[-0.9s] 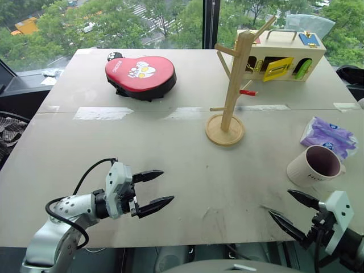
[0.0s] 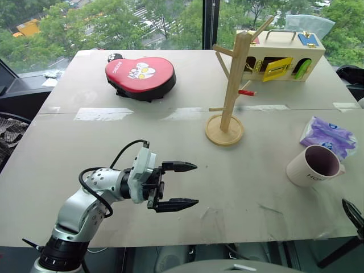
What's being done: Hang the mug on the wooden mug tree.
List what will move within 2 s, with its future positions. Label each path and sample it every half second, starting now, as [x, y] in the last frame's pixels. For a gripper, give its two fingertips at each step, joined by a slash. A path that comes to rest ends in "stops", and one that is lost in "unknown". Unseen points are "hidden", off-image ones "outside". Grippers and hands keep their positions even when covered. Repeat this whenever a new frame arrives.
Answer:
pale pink mug: [315, 166] [315, 166] [316, 166] [295, 134] [264, 106]
left gripper: [197, 167]/[198, 201] [198, 165]/[201, 199] [195, 163]/[200, 195] [178, 155]/[188, 185] [164, 154]/[179, 183]
right gripper: [363, 187]/[342, 199] [355, 178]/[328, 182] [337, 170]/[325, 172] [317, 133]/[313, 136] [288, 98]/[285, 102]

